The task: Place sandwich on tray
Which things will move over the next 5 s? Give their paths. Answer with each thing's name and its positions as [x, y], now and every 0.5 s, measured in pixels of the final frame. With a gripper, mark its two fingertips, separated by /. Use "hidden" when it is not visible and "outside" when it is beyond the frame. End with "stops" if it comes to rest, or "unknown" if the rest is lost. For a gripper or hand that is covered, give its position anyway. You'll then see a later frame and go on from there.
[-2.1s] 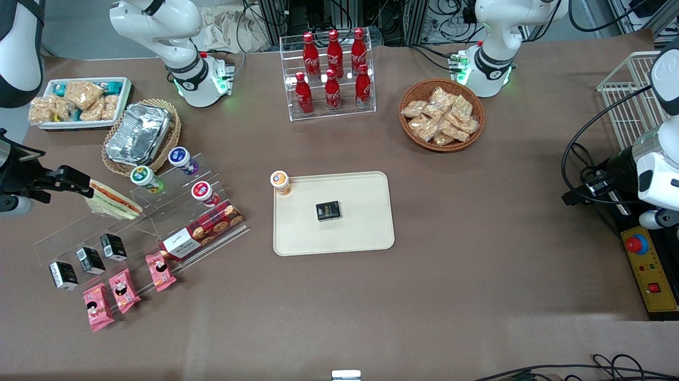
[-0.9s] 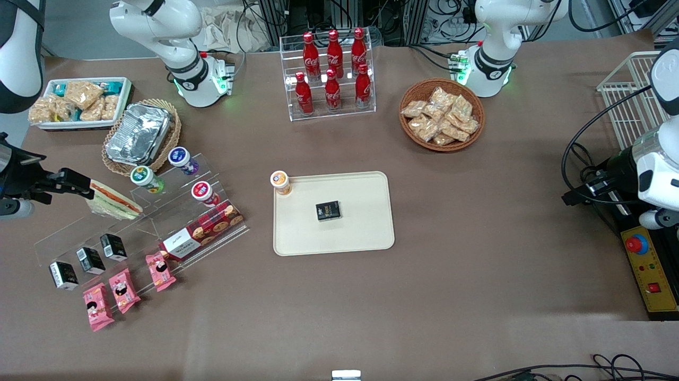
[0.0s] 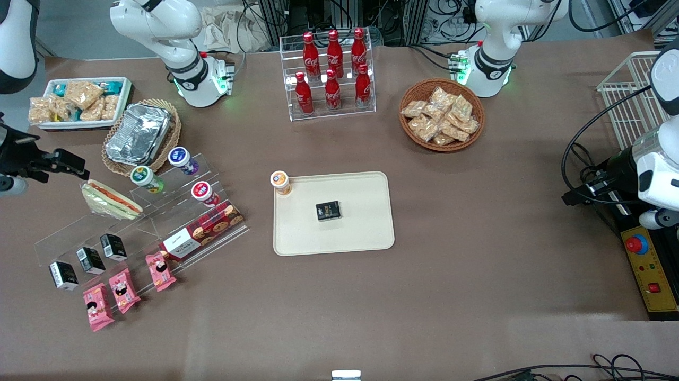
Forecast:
gripper: [50, 180]/[87, 177] [56, 167]/[92, 165] [59, 165]/[93, 166] [56, 166]/[91, 172] [50, 166]/[72, 188] [73, 177]/[71, 209] [85, 173]/[78, 203] [92, 175]/[83, 205] [98, 181]/[88, 210] [100, 187]/[90, 216] [99, 199]/[94, 210]

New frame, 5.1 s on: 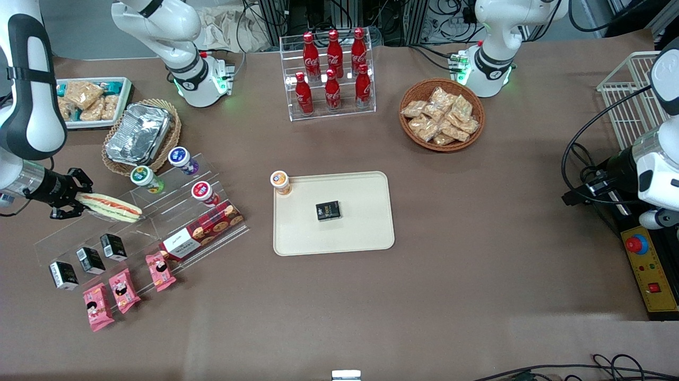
wrapped triangular sandwich: [109, 207] [80, 216] [77, 211] [110, 200] [129, 197] [147, 198] [206, 208] [265, 218] [305, 224] [321, 226] [327, 227]
gripper: [98, 199]/[94, 210] [71, 208]/[64, 219] [61, 206]/[59, 217] [94, 199]/[101, 203] [109, 197]/[117, 200] [131, 197]/[140, 199] [190, 202]/[200, 199] [258, 214]/[266, 208] [295, 221]/[300, 214] [325, 226]/[327, 219] [329, 229]/[332, 218]

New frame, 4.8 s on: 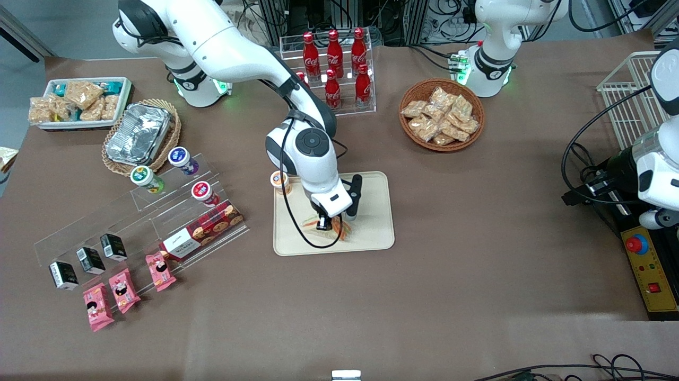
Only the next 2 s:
gripper: [329, 228]/[331, 219] [328, 234]/[333, 212] [304, 245]/[319, 218] [248, 243]/[271, 215] [165, 238]/[194, 215]

